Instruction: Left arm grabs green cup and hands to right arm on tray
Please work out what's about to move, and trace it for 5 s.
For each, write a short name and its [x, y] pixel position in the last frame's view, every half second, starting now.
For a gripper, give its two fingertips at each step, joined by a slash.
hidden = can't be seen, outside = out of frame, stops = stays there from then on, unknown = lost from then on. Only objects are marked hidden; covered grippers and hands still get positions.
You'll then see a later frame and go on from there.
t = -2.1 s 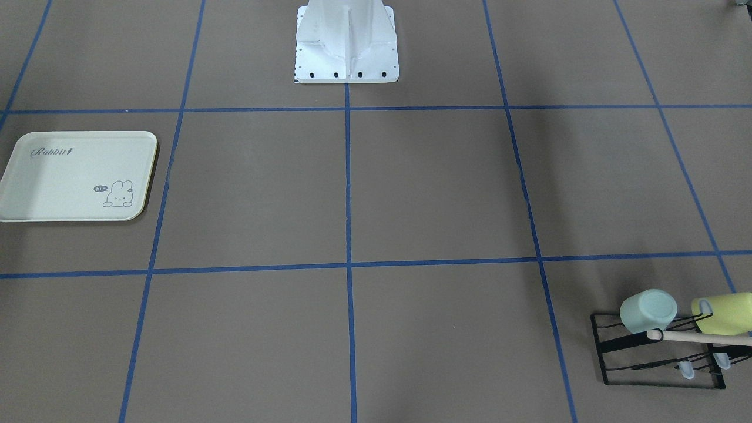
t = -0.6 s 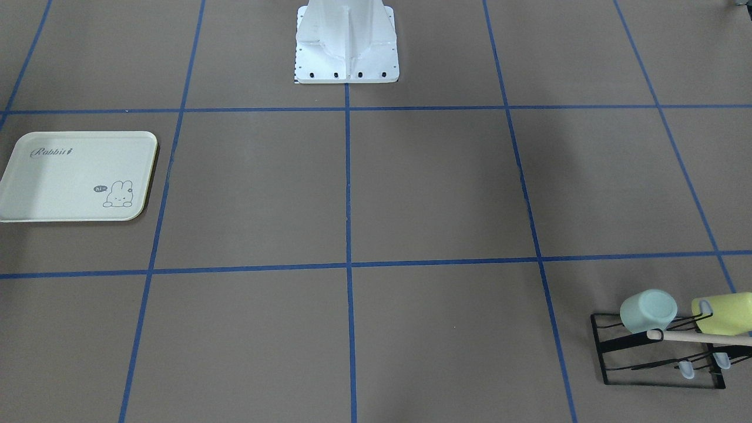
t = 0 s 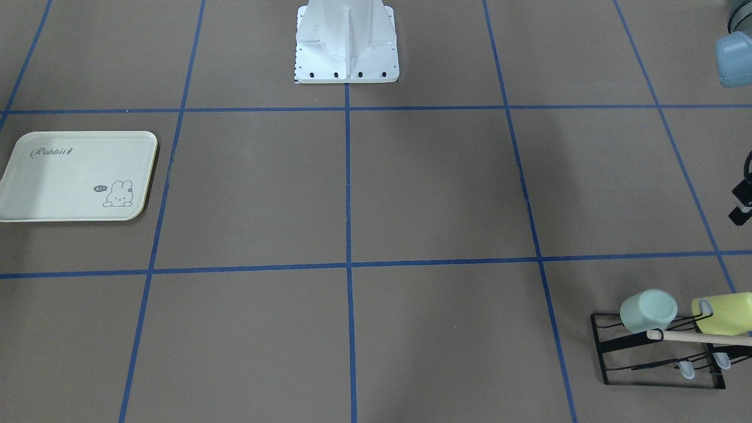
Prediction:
robot's left gripper: outside/[736, 222] [747, 248]/[696, 256] [704, 256]/[656, 269] [680, 258]/[634, 274] [674, 267]/[627, 284] [662, 290]/[615, 306] [667, 294]/[617, 308] [679, 296]/[627, 311] [683, 297]/[631, 312] [683, 298]/[632, 313] [679, 302]/[628, 317]

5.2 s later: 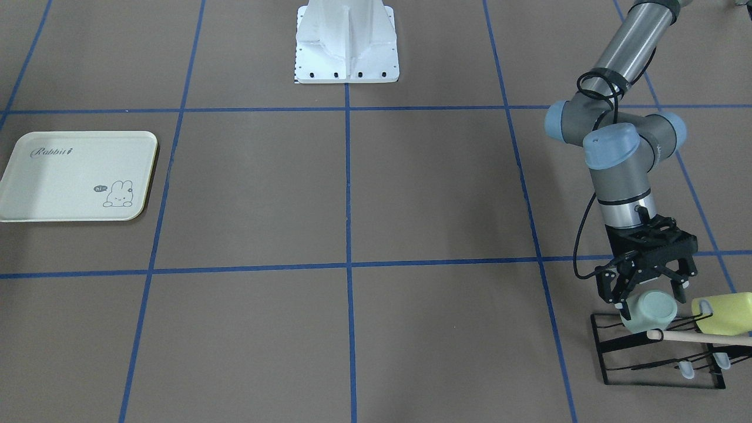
pale green cup: [649, 310] [652, 312] [662, 315] [675, 319] [674, 319] [666, 316] [669, 315] [677, 313] [679, 306] [678, 300] [663, 301]
robot's left gripper: [679, 304]/[628, 319] [678, 307]/[632, 320] [683, 313]/[647, 324] [702, 320]/[663, 331] [703, 322]/[663, 333] [689, 315]/[649, 324] [692, 315]/[652, 324] [705, 317]/[663, 326] [704, 312]/[662, 319] [712, 298]/[668, 306] [725, 294]/[679, 301]

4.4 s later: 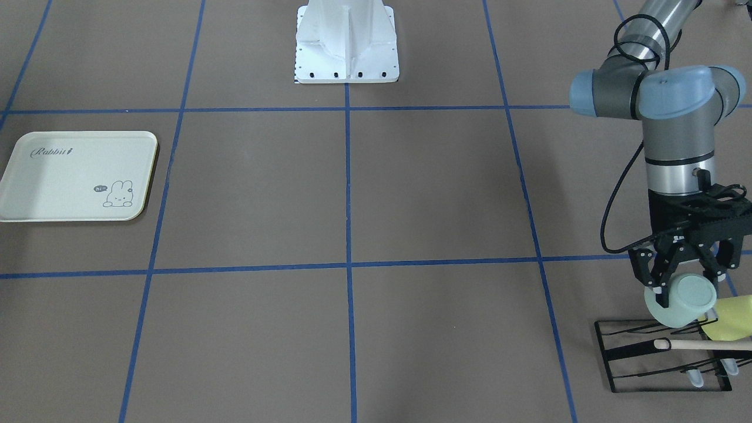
pale green cup: [680, 300] [666, 300] [651, 301] [614, 293] [507, 256] [424, 221] [393, 190] [366, 164] [368, 166] [370, 168] [354, 141]
robot's left gripper: [709, 299]/[665, 307] [726, 294]/[680, 302] [699, 298]/[654, 304] [617, 296]/[584, 302] [523, 268]/[506, 268] [426, 216]/[415, 213] [386, 175]/[376, 174] [382, 173]/[371, 172] [386, 177]/[375, 176] [388, 179]/[377, 179] [378, 163]/[366, 161]
robot's right gripper: outside outside outside outside outside outside outside outside [35, 202]/outside [100, 207]/[73, 220] [138, 176]/[117, 190]

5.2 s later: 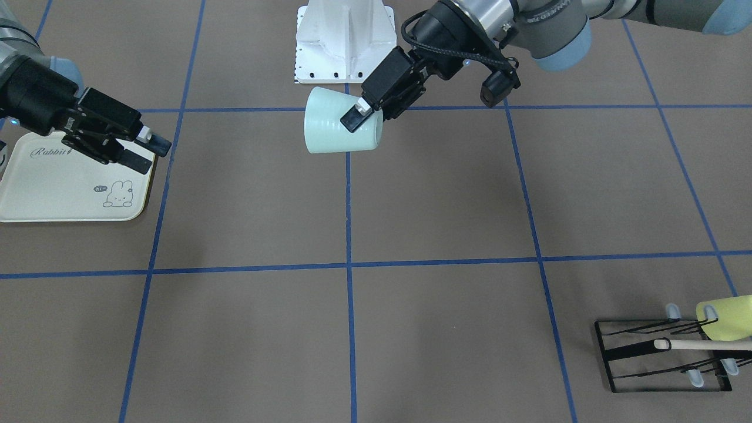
pale green cup: [342, 121] [326, 91] [335, 97] [346, 107] [351, 110] [349, 103] [348, 105] [344, 102] [340, 100] [333, 94] [332, 94]
robot's left gripper: [361, 138]/[348, 132] [340, 103]/[331, 100] [345, 108]/[342, 112] [360, 118]/[359, 128] [357, 110]/[358, 123] [355, 106]/[359, 122] [354, 104]/[360, 123] [349, 101]/[356, 120] [344, 99]/[351, 119] [335, 93]/[340, 113] [332, 92]/[338, 112]
robot's right gripper: [166, 155]/[148, 172] [209, 116]/[196, 142] [267, 89]/[258, 122] [277, 81]/[269, 118] [278, 85]/[269, 125] [286, 83]/[277, 122] [294, 82]/[286, 117] [299, 81]/[292, 113] stops

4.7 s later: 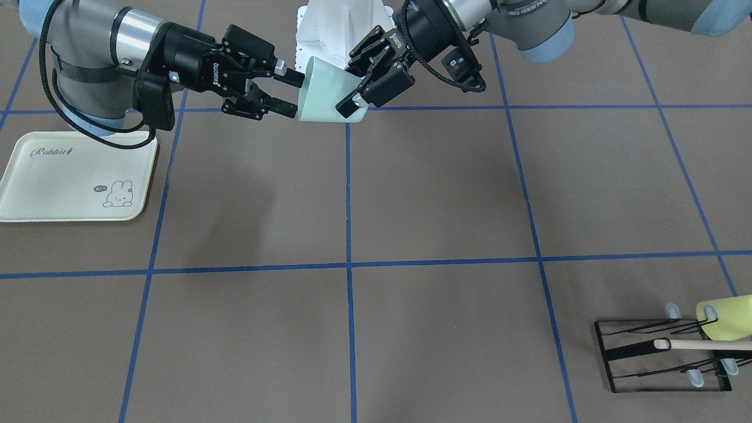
pale green cup: [330, 92] [333, 95] [337, 99] [334, 98] [330, 95] [326, 92] [324, 91] [321, 90] [319, 89] [316, 88] [310, 98]
robot's right gripper: [302, 83]/[296, 110] [300, 85]/[293, 112] [295, 86]/[288, 114] [292, 90]/[286, 116] [296, 91]/[290, 117] [300, 93]/[294, 118] [303, 96]/[297, 120] [306, 98]/[301, 117] [306, 99]/[302, 116] [306, 106]/[304, 112] [303, 111]/[302, 114]

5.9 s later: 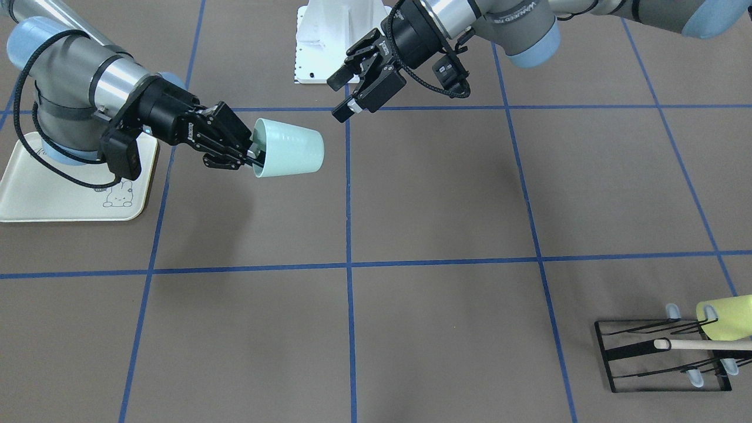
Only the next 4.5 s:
pale green cup: [288, 148] [216, 192] [144, 235] [94, 241] [66, 213] [39, 185] [52, 179] [63, 172] [66, 168] [69, 165]
robot's left gripper: [330, 89]/[334, 117] [337, 98]/[339, 123] [365, 132]/[355, 150] [414, 165]/[386, 178] [477, 191]/[443, 206] [518, 205]/[481, 221] [527, 208]/[489, 225] [528, 209]/[491, 226] [530, 209]/[493, 227] [532, 213]/[495, 232]
robot's right gripper: [273, 166]/[273, 168] [212, 224]/[210, 226] [133, 260]/[131, 262] [68, 264]/[65, 265] [27, 242]/[24, 243] [23, 198]/[20, 199] [31, 188]/[28, 189] [50, 183]/[47, 183] [42, 175]/[39, 176] [54, 174]/[51, 174]

